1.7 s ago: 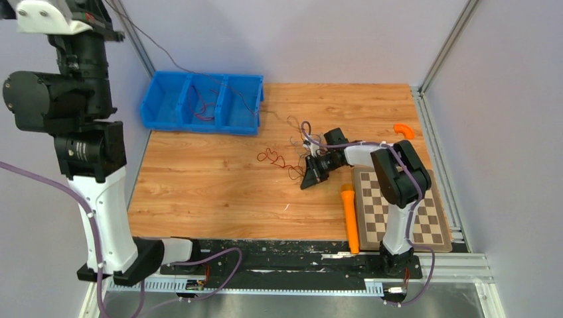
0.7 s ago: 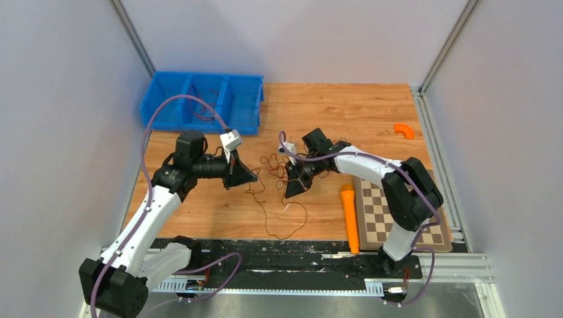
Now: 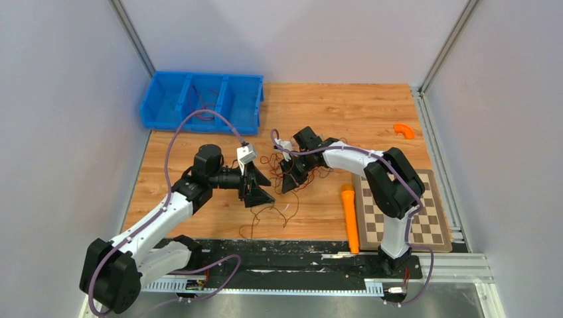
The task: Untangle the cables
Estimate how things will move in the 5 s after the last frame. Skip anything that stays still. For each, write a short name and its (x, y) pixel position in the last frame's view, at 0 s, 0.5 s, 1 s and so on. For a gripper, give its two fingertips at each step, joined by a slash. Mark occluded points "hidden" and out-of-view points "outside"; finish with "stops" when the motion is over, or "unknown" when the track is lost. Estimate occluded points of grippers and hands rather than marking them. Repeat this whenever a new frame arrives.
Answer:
dark brown cable: (271, 209) (265, 213) (258, 219) (259, 220) (260, 221) (246, 180) (239, 116) (240, 109) (241, 113) stops
dark brown cable: (304, 166) (313, 160) (322, 151) (322, 152) (321, 152) (321, 152) (321, 152) (321, 152) (314, 140) (300, 125) (289, 149)
dark purple cable: (311, 164) (317, 162) (321, 158) stops
robot's left gripper: (271, 183)/(275, 199) (280, 181)/(283, 188) (250, 210)/(250, 210) (246, 206)/(247, 229) (251, 205)/(255, 223) (248, 157)/(248, 157) (217, 73)/(217, 73) (227, 85)/(242, 93) (227, 85)/(246, 99) (257, 125)/(265, 146) (275, 148)/(277, 166)
robot's right gripper: (283, 192)/(283, 192) (282, 191)/(282, 190) (308, 162)/(309, 162) (305, 167)/(305, 167) (305, 168)/(305, 168) (306, 171)/(306, 171) (306, 173)/(307, 173) (304, 172)/(305, 172) (296, 156)/(296, 156) (284, 144)/(284, 144) (275, 173)/(275, 172)

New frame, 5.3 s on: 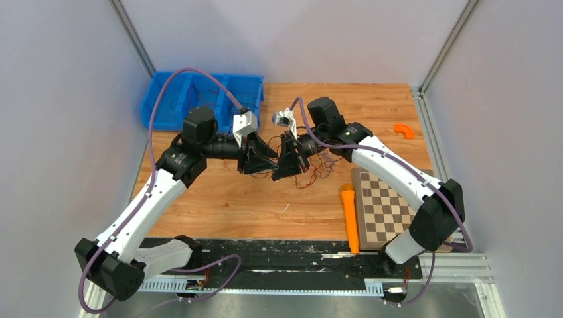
dark brown cable: (282, 156) (281, 156) (276, 153) (277, 151) (269, 115) (262, 98) (254, 94) (244, 159) (257, 189) (255, 193) (252, 194)
robot's left gripper: (278, 156)/(279, 165) (277, 164)/(277, 164) (271, 154)/(271, 154) (255, 134)/(255, 134) (208, 66)/(208, 66) (135, 15)/(135, 15) (158, 37)/(158, 37) (221, 141)/(221, 141) (243, 172)/(250, 194) (267, 178)/(267, 178) (238, 193)/(238, 193)
robot's right gripper: (272, 178)/(272, 177) (273, 178)/(272, 177) (276, 184)/(275, 182) (287, 180)/(287, 168) (318, 161)/(328, 159) (334, 155)/(346, 159) (336, 154)/(337, 155) (301, 175)/(302, 175) (284, 184)/(284, 183) (285, 182)/(285, 182) (320, 167)/(321, 166)

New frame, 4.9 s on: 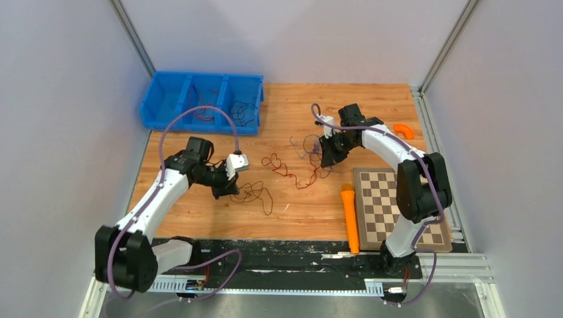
dark brown cable: (252, 194) (259, 195) (259, 180) (250, 101) (244, 103) stops
red cable: (292, 170) (292, 170) (292, 170) (292, 170) (292, 170) (292, 170) (297, 170) (296, 163) (255, 159) (233, 152) (258, 138)
dark purple cable: (321, 158) (321, 158) (321, 158) (321, 158) (321, 158) (321, 158) (321, 158) (320, 157) (256, 184) (218, 205) (256, 199)
light blue cable: (310, 151) (310, 151) (310, 151) (310, 151) (310, 151) (310, 151) (310, 151) (311, 151) (255, 176) (226, 193) (267, 178)
robot's left gripper: (239, 192)/(239, 192) (240, 189)/(243, 211) (249, 180)/(249, 180) (232, 87)/(232, 87) (228, 97)/(247, 99) (262, 130)/(277, 143) (281, 169)/(295, 181) (280, 168)/(280, 168) (243, 115)/(243, 115) (246, 121)/(246, 121) (259, 105)/(259, 105)
robot's right gripper: (321, 167)/(322, 166) (312, 174)/(318, 169) (312, 173)/(321, 167) (313, 171)/(322, 165) (316, 169)/(326, 163) (328, 162)/(338, 159) (330, 163)/(341, 162) (329, 162)/(339, 160) (326, 168)/(333, 168) (302, 161)/(311, 153) (268, 160)/(274, 140)

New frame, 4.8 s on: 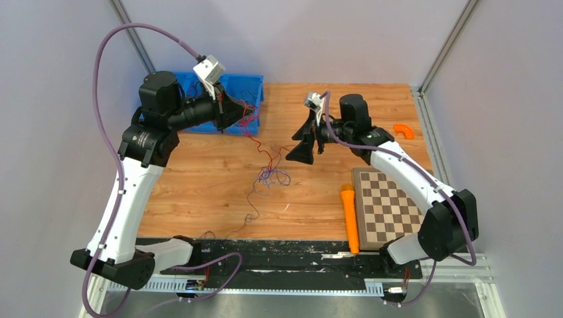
red cable: (260, 141) (254, 133) (256, 112) (222, 80) (201, 72) (201, 85) (207, 99) (207, 105) stops
dark purple cable: (257, 198) (253, 202) (256, 204) (261, 207) stops
light blue cable: (270, 178) (261, 176) (267, 175) (279, 186) stops
robot's left gripper: (253, 109)/(253, 109) (264, 101)/(264, 101) (264, 89)/(264, 89) (207, 22)/(207, 22) (179, 28)/(179, 28) (188, 44)/(188, 44) (193, 76)/(210, 77) (180, 101)/(201, 114) (207, 162)/(224, 173) (223, 176)/(238, 189) (225, 176)/(239, 192)
robot's right gripper: (285, 158)/(291, 139) (250, 174)/(254, 155) (247, 159)/(249, 154) (272, 189)/(276, 184) (271, 186)/(280, 174) (280, 180)/(290, 170) (287, 181)/(297, 172) (293, 187)/(303, 177) (293, 194)/(303, 182) (289, 198)/(298, 185) (288, 198)/(290, 196)

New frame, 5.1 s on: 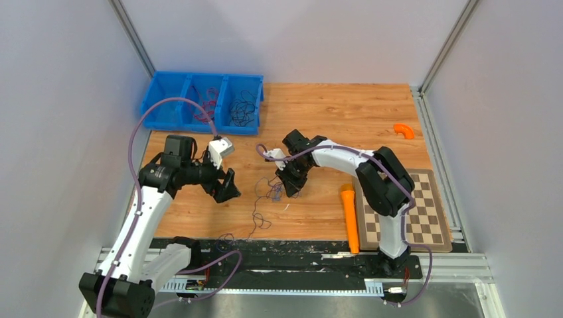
dark purple cable: (261, 208) (259, 204) (259, 205) (260, 205) (270, 174) (256, 138) (242, 124) (251, 154) (246, 170) (251, 172) (250, 169)
light blue cable: (276, 190) (270, 184) (271, 185) (277, 192) (289, 192) (295, 184) (295, 180) (293, 185) (285, 174) (272, 160) (284, 132)
robot's left gripper: (228, 177)/(240, 193) (248, 173)/(254, 196) (264, 174)/(266, 186) (266, 171)/(266, 171) (239, 94)/(239, 94) (182, 8)/(182, 8) outside (201, 81)/(201, 81) (222, 139)/(237, 153) (274, 156)/(281, 169) (252, 179)/(257, 184)
robot's right gripper: (288, 196)/(289, 195) (278, 184)/(279, 183) (277, 187)/(277, 186) (285, 184)/(286, 183) (306, 185)/(307, 184) (315, 187)/(315, 186) (316, 186)/(316, 186) (315, 181)/(316, 181) (295, 157)/(295, 156) (278, 141)/(278, 141) (306, 100)/(306, 99)

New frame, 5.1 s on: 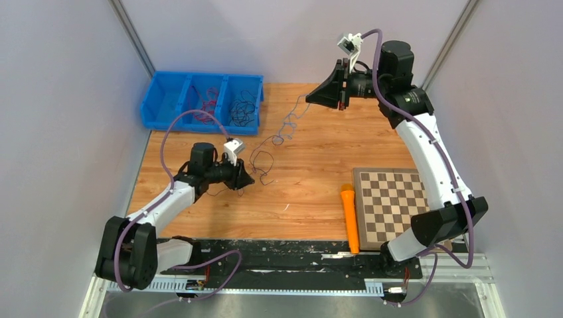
dark purple cable: (250, 169) (250, 172) (246, 179) stops
light blue cable: (287, 126) (308, 121) (340, 102) (312, 132) (287, 166) (283, 167) (275, 163) (248, 152) (192, 113) (163, 94) (168, 107)
robot's left gripper: (250, 178)/(254, 180) (237, 181)/(237, 181) (223, 191)/(224, 193) (241, 131)/(255, 152) (286, 136)/(294, 155) (276, 159)/(280, 184) (274, 152)/(281, 172) (253, 138)/(253, 138) (165, 64)/(165, 64) (148, 76)/(166, 75) (152, 103)/(175, 102)
robot's right gripper: (307, 98)/(307, 97) (323, 90)/(323, 90) (367, 65)/(368, 65) (321, 99)/(321, 98) (285, 130)/(284, 129) (283, 131)/(283, 130) (280, 136)/(280, 135) (288, 131)/(290, 125) (302, 129)/(309, 123) (308, 131)/(315, 128) (336, 139)/(351, 135)

